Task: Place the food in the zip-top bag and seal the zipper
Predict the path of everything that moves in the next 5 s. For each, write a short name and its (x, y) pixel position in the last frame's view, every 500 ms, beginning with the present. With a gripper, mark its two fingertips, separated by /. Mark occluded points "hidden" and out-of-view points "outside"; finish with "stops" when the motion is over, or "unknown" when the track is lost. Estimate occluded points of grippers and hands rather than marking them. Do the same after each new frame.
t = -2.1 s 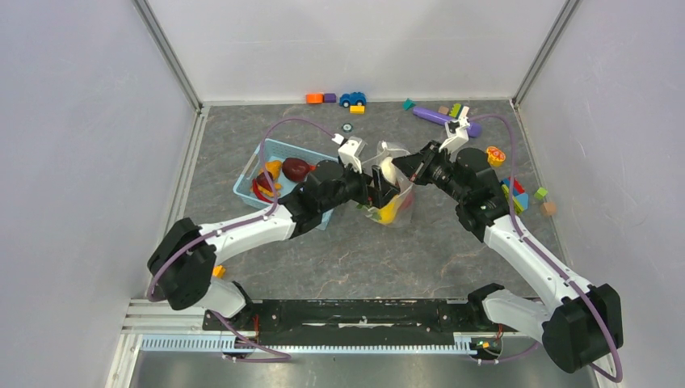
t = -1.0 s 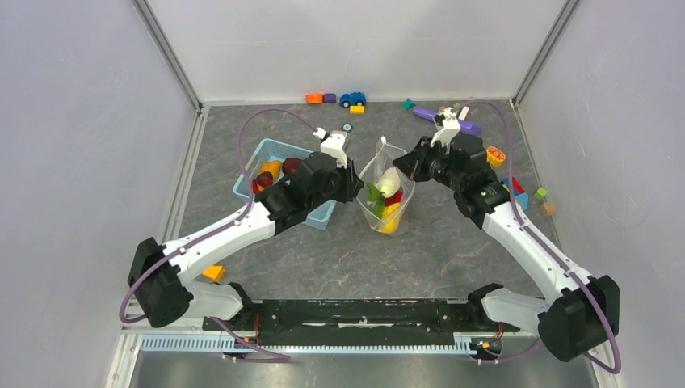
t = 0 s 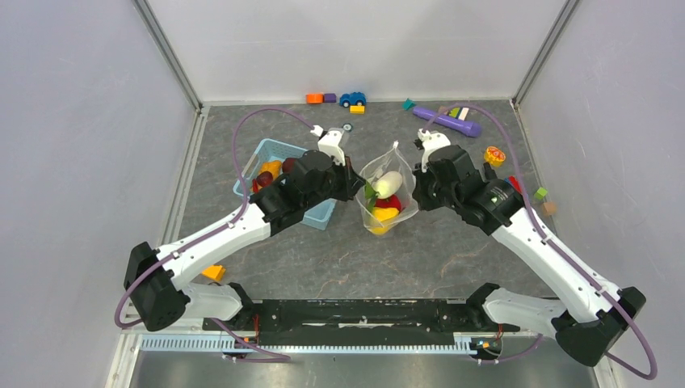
clear zip-top bag: (387, 190) (397, 167) (401, 178) (396, 177) stops
white radish with green leaves: (385, 188) (381, 167) (403, 179) (397, 177) stops
yellow toy pear: (383, 220) (392, 201) (405, 212) stops
red toy apple: (390, 204) (391, 181) (406, 191) stops
large dark red fruit: (296, 169) hidden (296, 169) (296, 169) (296, 169) (296, 169) (296, 169) (298, 169) (329, 157) (361, 145) (383, 155)
robot's left gripper: (365, 181)/(365, 181) (371, 160)/(371, 160) (380, 176)/(380, 176) (346, 153)/(376, 155) (282, 149)/(309, 140) (278, 171)/(301, 156) (285, 177)/(304, 163) (287, 175)/(303, 163) (289, 159)/(307, 147) (342, 146)/(362, 146) (373, 152)/(392, 160)
robot's right gripper: (415, 193)/(415, 193) (443, 158)/(443, 158) (427, 162)/(427, 162) (414, 156)/(414, 156) (413, 155)/(413, 155) (412, 157)/(412, 157) stops

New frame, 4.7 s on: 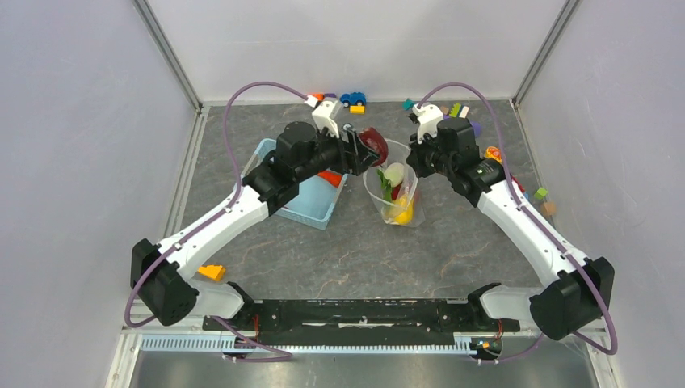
yellow toy pear: (401, 211) (402, 209) (402, 209) (404, 209) (405, 209) (406, 209) (406, 209) (407, 209) (408, 208) (414, 204) (415, 204)
red toy apple: (399, 192) (403, 193) (406, 193) (407, 193) (408, 192) (409, 192) (409, 192) (409, 192) (410, 191) (414, 185) (415, 185)
large dark red fruit: (372, 147) (387, 158) (385, 162) (386, 173) (387, 184) (387, 190) (387, 190) (388, 190) (389, 190) stops
robot's left gripper: (358, 148)/(378, 153) (373, 158)/(392, 166) (372, 162)/(391, 170) (372, 161)/(396, 173) (360, 154)/(386, 166) (311, 145)/(341, 146) (258, 158)/(287, 148) (250, 173)/(275, 162) (252, 179)/(272, 170) (256, 181)/(273, 173) (259, 181)/(272, 175)

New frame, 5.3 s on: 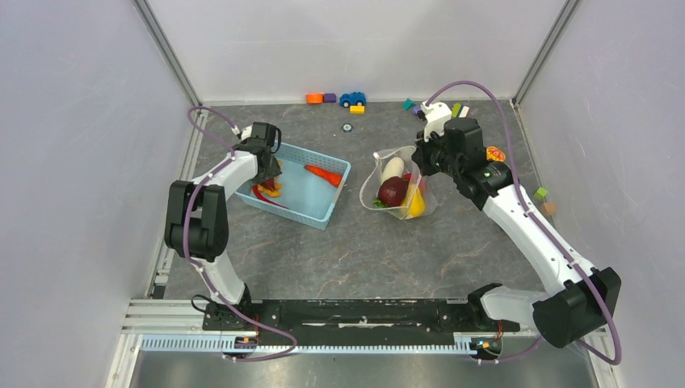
yellow toy pear: (415, 204) (416, 204) (417, 204) (417, 205) (413, 207) (403, 213) (404, 214) (411, 213) stops
red toy apple: (415, 185) (415, 185) (415, 186) (414, 187) (411, 189) (412, 199) (412, 200) (412, 196) (414, 194) stops
large dark red fruit: (393, 192) (393, 193) (392, 195) (392, 197) (390, 200) hidden (386, 203) (388, 204) (395, 206) (400, 208) (390, 206)
small dark red plum: (267, 180) (271, 173) (321, 175) (377, 179) (385, 189) hidden (370, 212) (373, 214) (386, 217) (395, 220) (383, 218)
robot's left gripper: (259, 181)/(272, 175) (261, 169)/(274, 163) (313, 158)/(325, 156) (373, 175)/(382, 182) (384, 181)/(394, 188) (371, 174)/(394, 184) (369, 173)/(393, 184) (344, 164)/(370, 175) (299, 171)/(330, 172) (281, 180)/(309, 172) (280, 182)/(307, 172)
robot's right gripper: (413, 156)/(413, 156) (412, 157)/(412, 157) (409, 159)/(409, 159) (407, 161)/(407, 161) (406, 164)/(406, 164) (401, 166)/(401, 166) (402, 166)/(402, 166) (400, 167)/(400, 167) (413, 164)/(413, 164) (428, 174)/(428, 174) (405, 166)/(405, 166)

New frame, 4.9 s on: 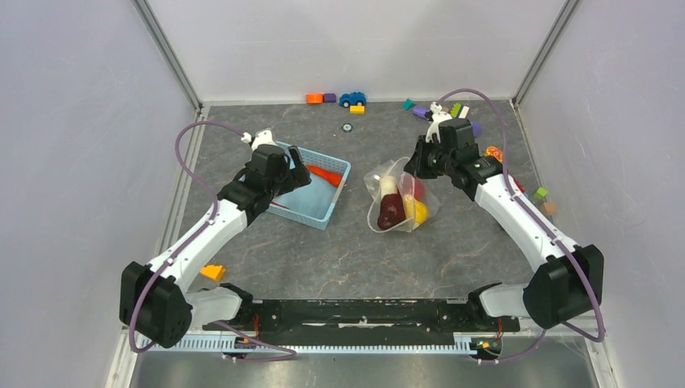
orange toy carrot: (323, 175) (323, 175) (323, 175) (323, 175) (324, 174) (324, 173) (322, 175) (316, 175) (322, 159) (369, 166) (391, 182)
robot's left gripper: (280, 182)/(307, 172) (282, 192)/(306, 178) (296, 194)/(314, 174) (305, 189)/(317, 171) (311, 179)/(318, 167) (316, 173)/(320, 166) (317, 171)/(317, 171) (305, 170)/(305, 170) (310, 143)/(310, 143) (367, 154)/(367, 154) (395, 177)/(395, 177)
robot's right gripper: (406, 168)/(406, 168) (403, 169)/(403, 169) (410, 171)/(410, 171) (417, 173)/(417, 173) (420, 172)/(420, 172) (420, 172)/(420, 172) (421, 174)/(421, 174) (424, 175)/(424, 175) (420, 176)/(420, 176) (415, 174)/(415, 174) (412, 171)/(412, 171)

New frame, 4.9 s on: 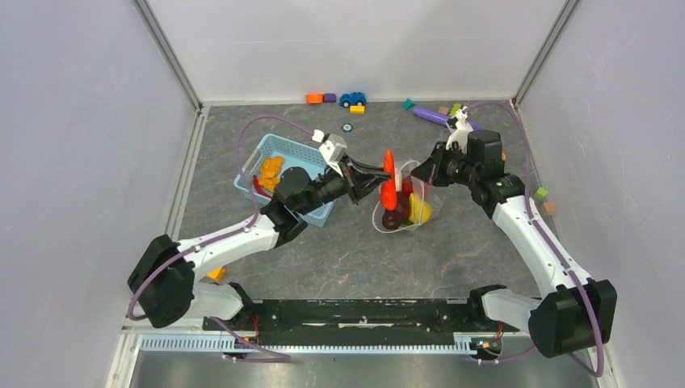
yellow toy pear: (420, 209) (418, 209) (417, 206) (422, 198) (412, 210) (408, 217) stops
red toy apple: (415, 190) (418, 191) (422, 188) (421, 181) (426, 194) (425, 203) stops
large dark red fruit: (397, 207) (395, 206) (390, 196) (393, 199) (386, 194) (387, 197) (389, 197) stops
small dark red plum: (391, 220) (385, 217) (380, 203) (386, 211) (377, 198) stops
orange toy carrot: (389, 181) (399, 184) (401, 184) (406, 192) (396, 188) (396, 197) (398, 199) (400, 201) stops
robot's left gripper: (389, 173)/(389, 173) (401, 176)/(401, 176) (406, 180)/(406, 180) (410, 186)/(410, 186) (398, 172)/(398, 172) (392, 177)/(408, 179) (378, 171)/(406, 176) (325, 157)/(355, 155) (279, 168)/(307, 167) (268, 167)/(294, 164) (272, 167)/(298, 164)
robot's right gripper: (413, 172)/(413, 172) (412, 166)/(412, 166) (416, 161)/(416, 161) (415, 155)/(415, 155) (411, 163)/(411, 163) (407, 170)/(407, 170) (409, 170)/(409, 170) (419, 171)/(419, 171) (420, 174)/(420, 174) stops

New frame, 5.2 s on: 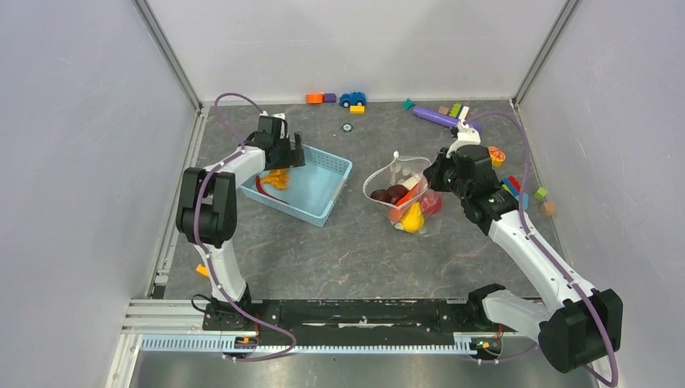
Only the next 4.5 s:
small dark red plum: (380, 196) (380, 196) (380, 196) (380, 196) (381, 197) (383, 197) (383, 198) (381, 202) (379, 210) (379, 213)
orange lumpy toy food: (277, 176) (295, 182) (295, 183) (295, 183) (295, 183) (293, 175) (329, 167) (376, 170) (400, 182) (395, 197)
robot's left gripper: (280, 166)/(304, 163) (297, 169)/(319, 165) (290, 173)/(313, 170) (288, 178)/(312, 178) (291, 179)/(309, 179) (289, 173)/(306, 173) (308, 152)/(325, 153) (388, 164)/(394, 175) (413, 172)/(412, 183) (401, 191)/(403, 200)
robot's right gripper: (426, 171)/(426, 171) (426, 171)/(426, 171) (427, 170)/(427, 170) (427, 170)/(427, 170) (428, 170)/(428, 170) (428, 170)/(428, 170) (428, 169)/(428, 169) (417, 171)/(417, 171) (405, 174)/(405, 174) (408, 171)/(408, 171)

